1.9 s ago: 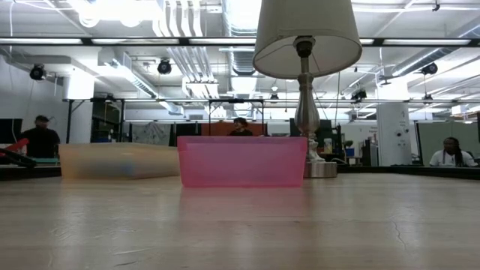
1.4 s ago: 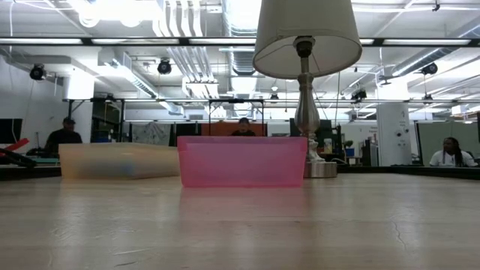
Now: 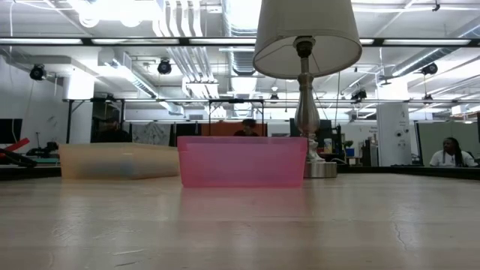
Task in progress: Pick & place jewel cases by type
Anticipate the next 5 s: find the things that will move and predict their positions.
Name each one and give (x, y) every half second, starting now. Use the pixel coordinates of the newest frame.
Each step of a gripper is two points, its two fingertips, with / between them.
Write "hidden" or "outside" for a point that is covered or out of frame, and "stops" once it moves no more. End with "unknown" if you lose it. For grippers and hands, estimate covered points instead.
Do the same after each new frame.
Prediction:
clear jewel case: hidden hidden hidden hidden hidden hidden hidden hidden hidden (211, 19) (215, 47)
robot's left gripper: outside outside outside outside outside outside outside outside outside (185, 9)/(185, 7) (195, 37)/(195, 36)

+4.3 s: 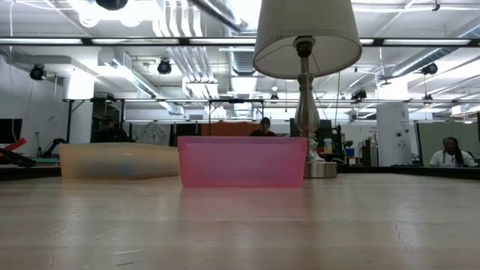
clear jewel case: (210, 8) (213, 36) (219, 68) (224, 105) (228, 130) (233, 138) (233, 136) (234, 136) (237, 137) stops
robot's left gripper: outside (192, 28)/(193, 26) (199, 55)/(199, 53) (206, 91)/(207, 90) (217, 115)/(218, 114) (218, 124)/(219, 123) (220, 124)/(221, 122) (218, 125)/(225, 118) stops

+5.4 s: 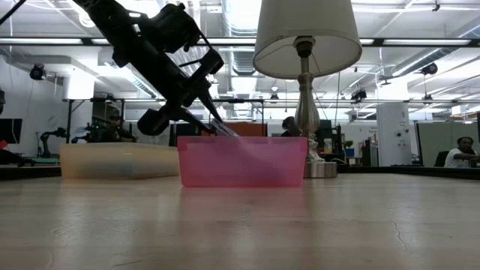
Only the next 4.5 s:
robot's left gripper: (212, 130)/(220, 122) (206, 133)/(214, 126) (219, 108)/(226, 100) outside outside outside outside outside outside outside

